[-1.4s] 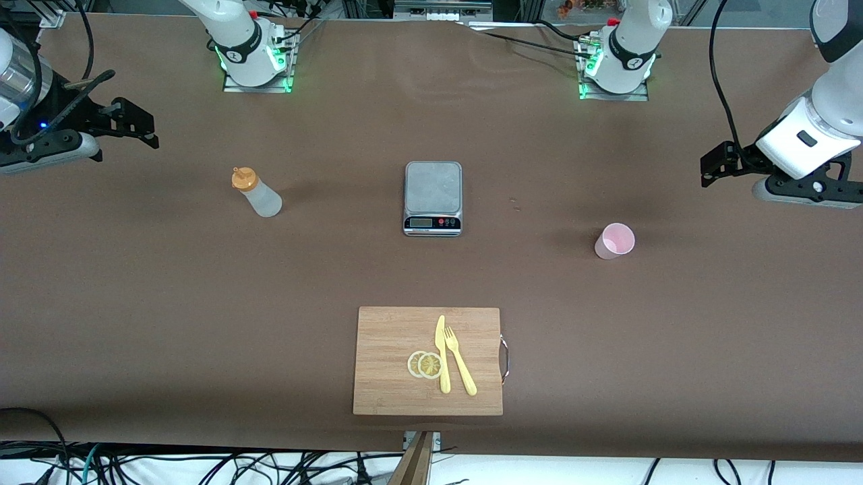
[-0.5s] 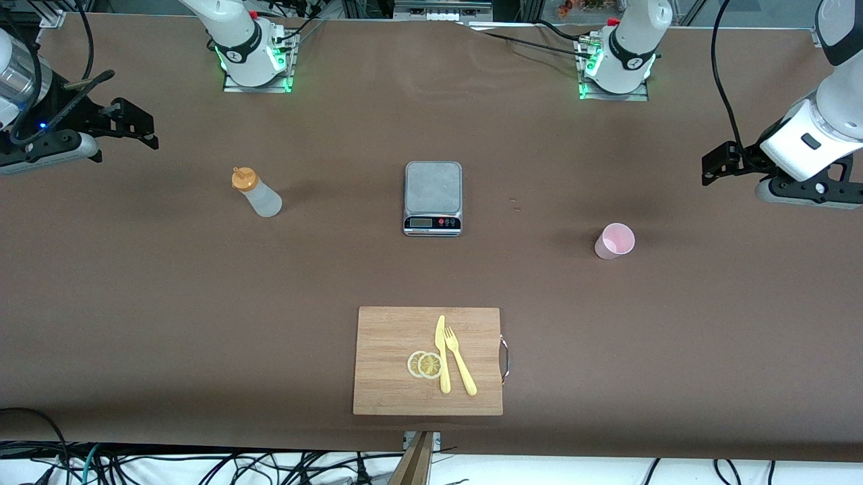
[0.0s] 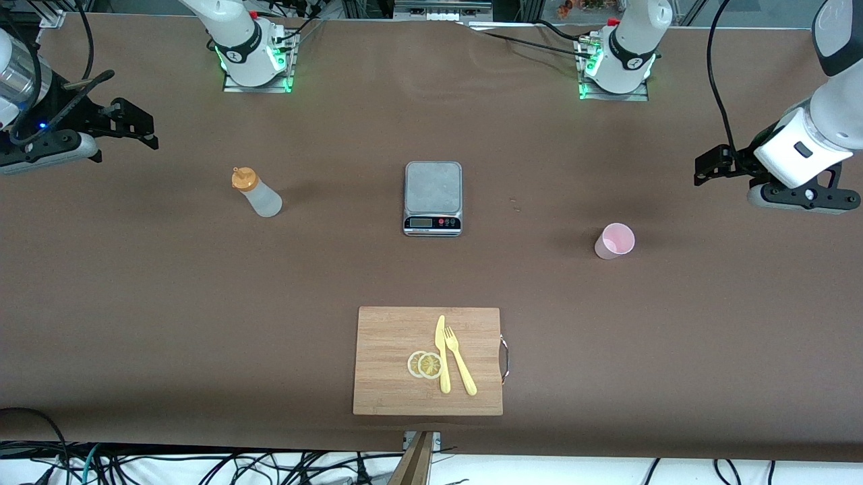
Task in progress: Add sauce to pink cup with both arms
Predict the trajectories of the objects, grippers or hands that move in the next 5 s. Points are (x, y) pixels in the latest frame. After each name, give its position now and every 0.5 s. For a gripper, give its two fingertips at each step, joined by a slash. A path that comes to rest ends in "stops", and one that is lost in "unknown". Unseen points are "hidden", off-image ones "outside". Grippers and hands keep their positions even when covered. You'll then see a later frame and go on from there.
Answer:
pink cup: (615, 241) (615, 241) (615, 241) (615, 241) (615, 241) (615, 241) (615, 241) (615, 241) (615, 241) (593, 233) (541, 217)
robot's left gripper: (697, 180)/(749, 185) (693, 178)/(744, 184) (691, 171)/(741, 177) (694, 167)/(744, 172) (664, 190)/(709, 196) (633, 213)/(672, 218) (620, 230)/(657, 235) (613, 239)/(647, 244) (622, 241)/(632, 242) (629, 240)/(630, 240) (550, 216)/(551, 216)

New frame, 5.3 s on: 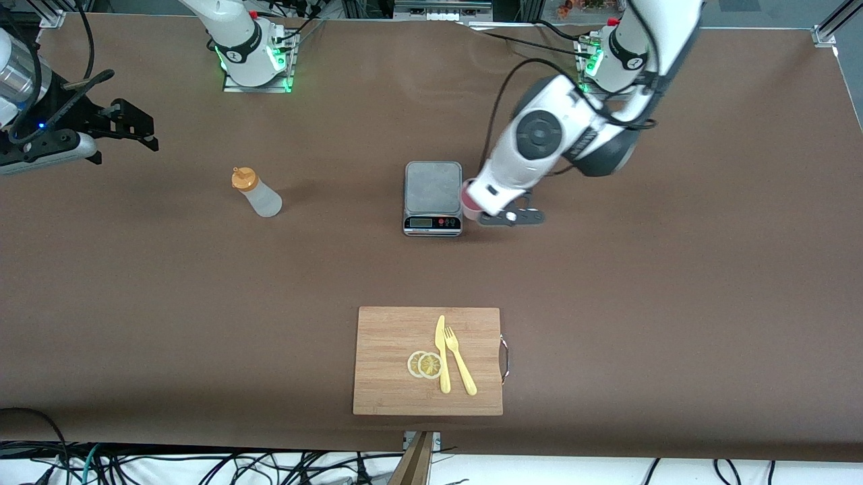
pink cup: (476, 199) hidden hidden hidden hidden (436, 187) stops
robot's left gripper: (490, 197)/(491, 197) (442, 181)/(444, 181) (439, 188)/(454, 188) (458, 181)/(498, 177) (519, 182)/(563, 174) (572, 168)/(620, 171) (663, 173)/(714, 180) (728, 168)/(784, 173) (738, 174)/(793, 177) (717, 171)/(771, 177) (721, 171)/(775, 176)
robot's right gripper: (101, 159)/(154, 147) (100, 159)/(152, 147) (99, 160)/(151, 148) (102, 167)/(153, 156) (120, 171)/(168, 150) (148, 182)/(181, 146) (166, 200)/(185, 160) (169, 204)/(174, 162) (195, 209)/(190, 170) (219, 209)/(210, 174) (230, 210)/(221, 177)

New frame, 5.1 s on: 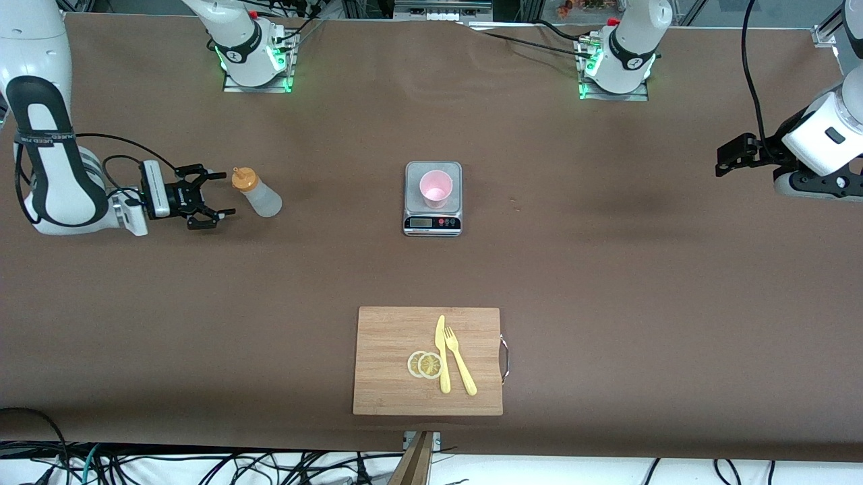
sauce bottle with orange cap: (258, 193) (258, 193) (257, 194) (256, 201) (255, 207) (256, 216) (271, 223) (300, 222) (326, 213) (349, 205) (366, 197)
robot's left gripper: (719, 171)/(772, 176) (719, 171)/(772, 176) (723, 174)/(775, 178) (725, 178)/(778, 182) (726, 178)/(779, 183) (727, 178)/(780, 183) (733, 179)/(786, 182) stops
robot's right gripper: (234, 209)/(225, 176) (250, 208)/(242, 176) (260, 206)/(253, 176) (268, 201)/(263, 183) (263, 209)/(260, 196) (263, 220)/(260, 206) (277, 235)/(275, 219) (304, 232)/(302, 216) (335, 221)/(334, 205) (353, 214)/(354, 198) (365, 203)/(366, 187)

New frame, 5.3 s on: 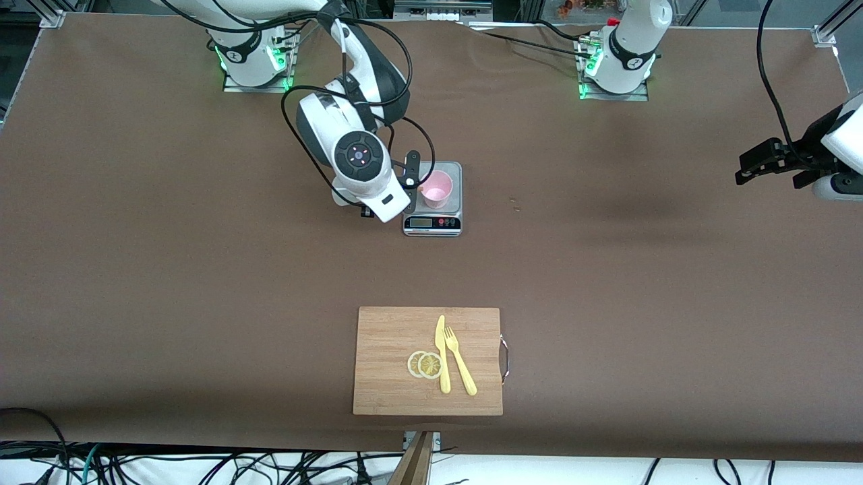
sauce bottle with orange cap: (371, 193) (371, 187) (374, 186) (377, 184) (379, 185) (376, 183) (374, 181) (376, 181) (376, 181) (376, 181) (351, 185)

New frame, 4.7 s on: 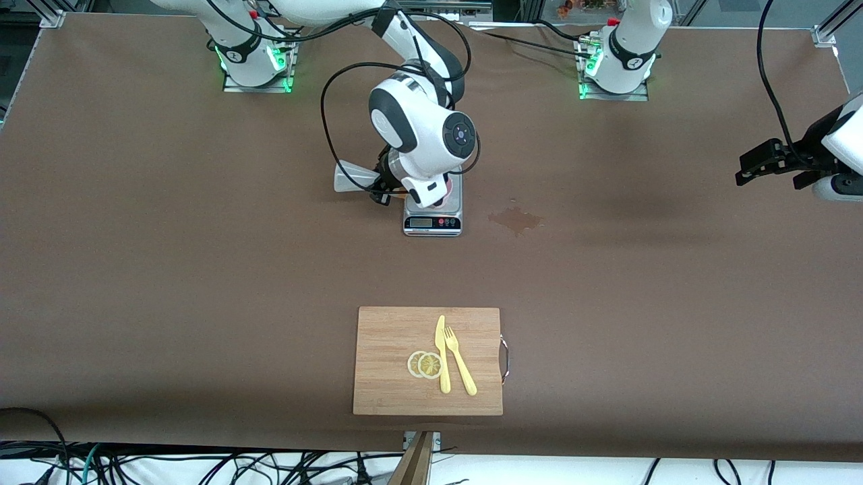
sauce bottle with orange cap: (376, 181) (338, 187) (300, 194) (261, 200) (232, 203) (233, 207) (242, 213) (251, 217) stops
robot's right gripper: (369, 190)/(372, 177) (360, 196)/(365, 182) (319, 201)/(323, 185) (265, 205)/(265, 189) (233, 208)/(230, 193) (240, 215)/(237, 202) (255, 223)/(253, 211) (258, 229)/(254, 203) (242, 234)/(235, 201) (208, 234)/(200, 200) (144, 236)/(143, 195)

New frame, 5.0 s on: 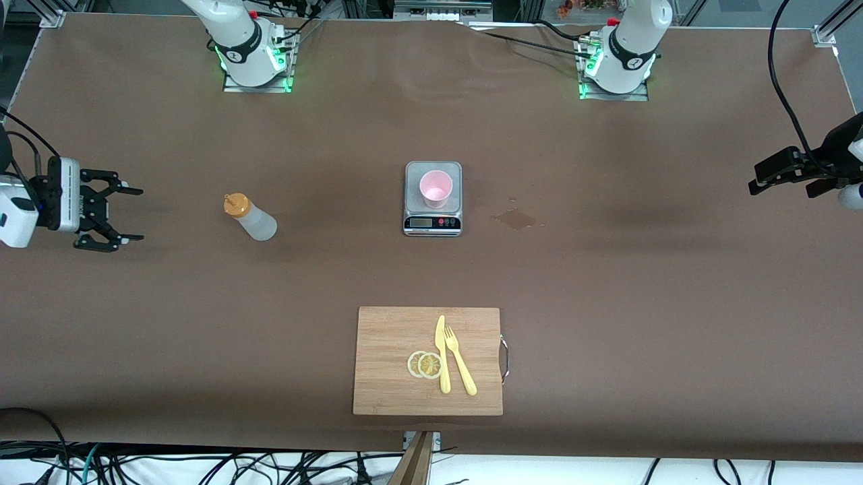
robot's left gripper: (753, 189)/(806, 191) (753, 189)/(806, 191) (753, 189)/(806, 191) (753, 189)/(807, 191) (753, 189)/(807, 191) (753, 189)/(807, 191) (753, 189)/(807, 191) (746, 176)/(799, 180) (735, 157)/(789, 165) stops
robot's right gripper: (142, 236)/(141, 194) (123, 247)/(142, 204) (104, 233)/(141, 197) (91, 202)/(142, 182) (85, 180)/(137, 168) (86, 171)/(138, 162) (84, 168)/(136, 161) (70, 167)/(125, 161) (75, 170)/(129, 164) stops

